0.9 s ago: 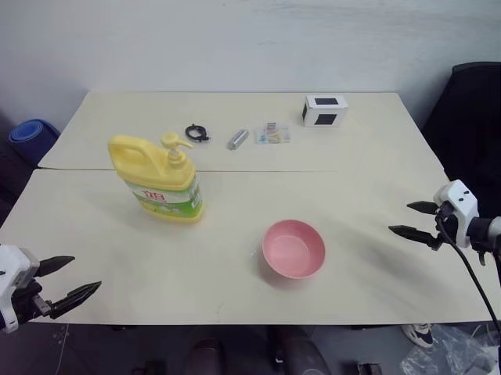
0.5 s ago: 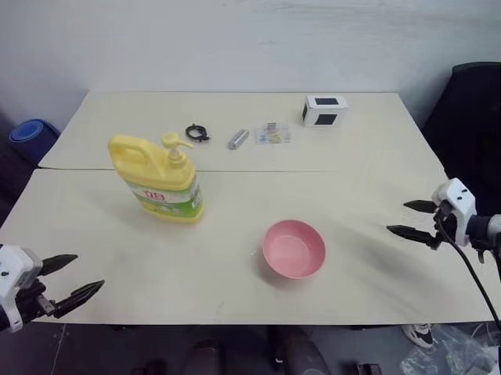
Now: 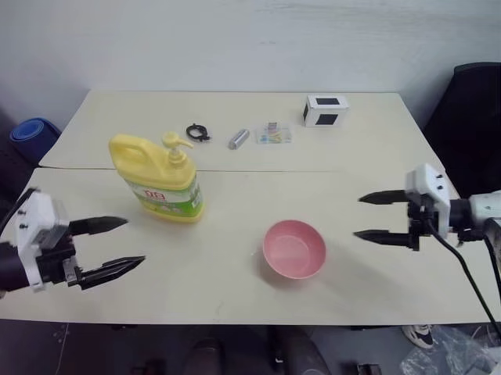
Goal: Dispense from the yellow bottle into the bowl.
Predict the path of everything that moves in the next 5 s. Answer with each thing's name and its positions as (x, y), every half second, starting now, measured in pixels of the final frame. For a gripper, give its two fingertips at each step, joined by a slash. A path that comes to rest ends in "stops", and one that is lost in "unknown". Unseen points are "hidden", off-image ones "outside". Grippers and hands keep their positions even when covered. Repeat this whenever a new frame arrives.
pink bowl: (294, 249) (294, 249) (294, 248) (295, 246) (279, 221) (237, 169) (212, 145) stops
yellow bottle pump head: (175, 141) (175, 141) (175, 141) (175, 141) (175, 141) (175, 141) (170, 138) (167, 135) (168, 133) (167, 135) (169, 136)
left gripper: (128, 221)/(146, 257) (196, 254)/(188, 312) (199, 245)/(192, 301) (202, 236)/(196, 289) (185, 178)/(190, 226) (157, 118)/(165, 140) (156, 109)/(160, 116) (164, 115)/(168, 123) (172, 120)/(174, 125) (168, 104)/(170, 108) (172, 112)/(174, 116)
right gripper: (358, 200)/(353, 234) (281, 270)/(287, 295) (285, 269)/(287, 286) (288, 268)/(288, 277) (280, 243)/(278, 250) (245, 189)/(244, 198) (226, 164)/(226, 175) (225, 162)/(226, 173) (227, 164)/(229, 175) stops

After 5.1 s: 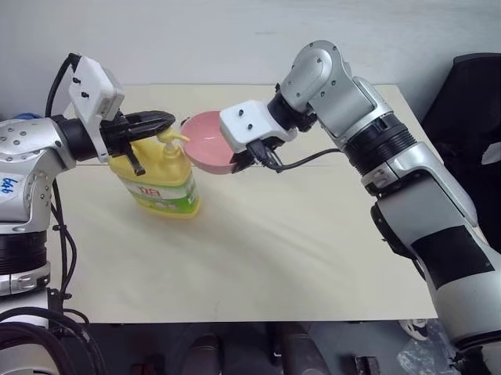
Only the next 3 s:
pink bowl: (211, 142) (208, 145) (207, 146) (207, 147) (211, 141) (256, 196) (258, 222)
left gripper: (173, 116)/(175, 119) (173, 122)/(175, 125) (171, 128)/(173, 131) (172, 133)/(174, 136) (159, 112)/(168, 127) (93, 161)/(107, 203) (100, 238)/(114, 285)
right gripper: (229, 162)/(232, 173) (227, 164)/(229, 175) (226, 164)/(229, 176) (226, 166)/(229, 177) (230, 162)/(233, 173) (269, 215)/(269, 222) (262, 243)/(263, 249)

